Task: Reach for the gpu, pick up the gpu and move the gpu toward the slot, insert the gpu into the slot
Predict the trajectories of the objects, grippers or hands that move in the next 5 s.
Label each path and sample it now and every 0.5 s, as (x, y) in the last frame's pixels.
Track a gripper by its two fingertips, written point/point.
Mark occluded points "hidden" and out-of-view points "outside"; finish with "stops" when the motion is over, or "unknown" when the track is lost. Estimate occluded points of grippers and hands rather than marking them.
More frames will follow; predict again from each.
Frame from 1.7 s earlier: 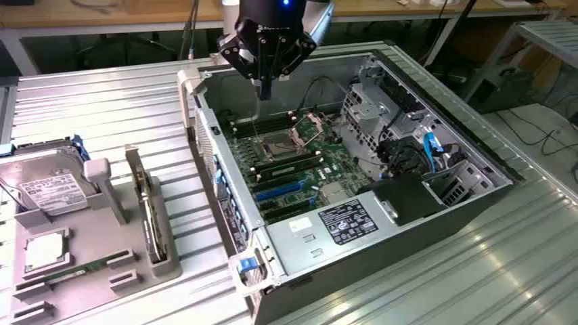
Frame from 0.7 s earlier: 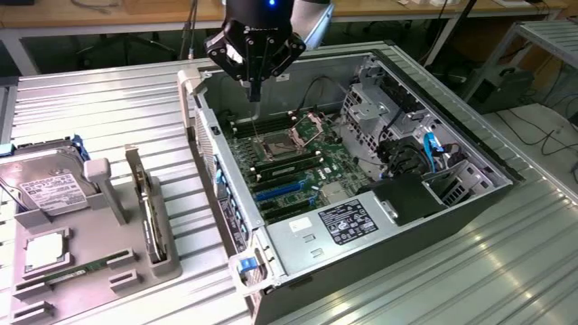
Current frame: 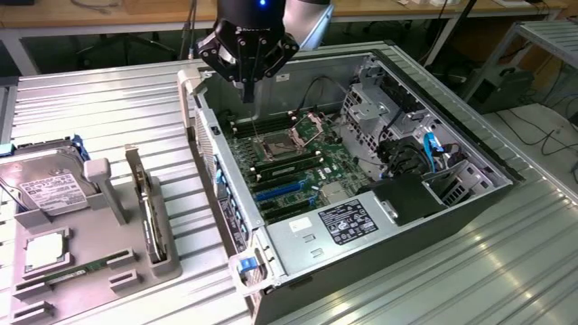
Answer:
gripper: (247, 98)/(247, 98) (242, 99)/(241, 99) (237, 100)/(236, 100) (232, 101)/(232, 101) (225, 102)/(224, 102) (216, 104)/(216, 104) (210, 105)/(209, 105) (203, 106)/(202, 106) (197, 107)/(197, 107) (192, 108)/(192, 108) (185, 109)/(185, 109)

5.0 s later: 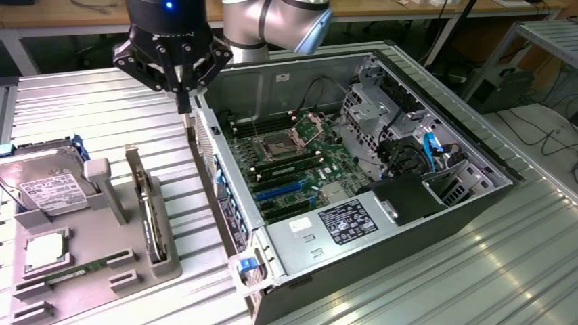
gripper: (185, 109)/(185, 109) (173, 111)/(172, 111) (159, 113)/(159, 113) (147, 115)/(147, 115) (136, 117)/(135, 117) (128, 119)/(127, 119) (127, 119)/(127, 119) (127, 119)/(127, 119) (127, 120)/(127, 120) (127, 127)/(126, 127) (126, 129)/(125, 129)

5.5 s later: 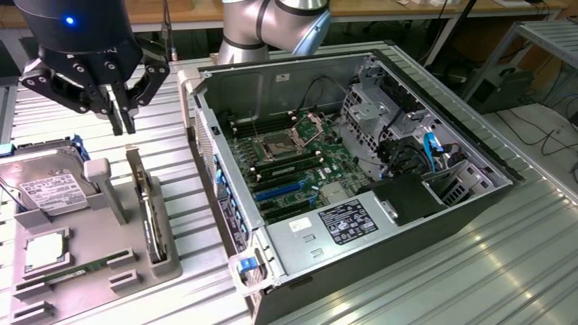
gripper: (130, 129)/(121, 130) (140, 127)/(110, 131) (148, 124)/(100, 131) (150, 126)/(99, 135) (152, 136)/(101, 146) (154, 144)/(103, 155) (154, 148)/(104, 161) (155, 154)/(106, 169) (156, 161)/(108, 177) (157, 166)/(109, 183) (158, 168)/(110, 186)

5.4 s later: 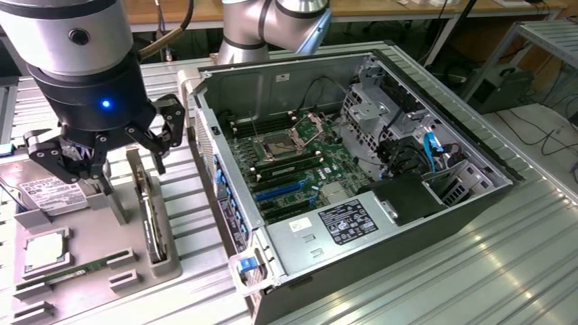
gripper: (158, 170)/(111, 189) (159, 173)/(112, 192) (159, 176)/(114, 195) (160, 178)/(115, 197) (160, 181)/(117, 200) (162, 185)/(118, 202) (164, 188)/(120, 205) (165, 194)/(122, 210) (167, 199)/(124, 215) stops

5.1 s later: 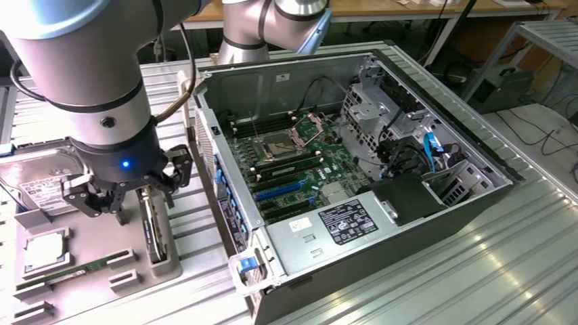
gripper: (168, 204)/(127, 219) (170, 208)/(129, 220) (169, 205)/(129, 216) (169, 205)/(129, 216) (167, 208)/(127, 220) (164, 207)/(124, 219) (161, 213)/(121, 225) stops

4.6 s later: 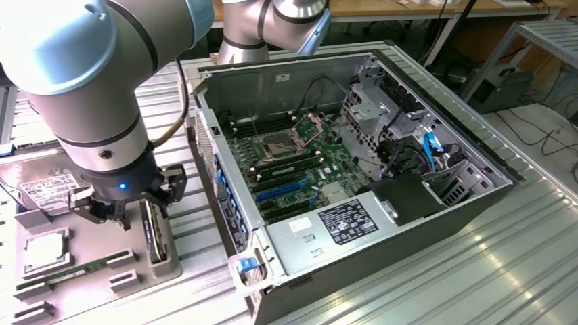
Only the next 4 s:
gripper: (165, 213)/(127, 225) (164, 214)/(130, 224) (160, 216)/(135, 223) (159, 216)/(136, 223) (156, 217)/(140, 222) stops

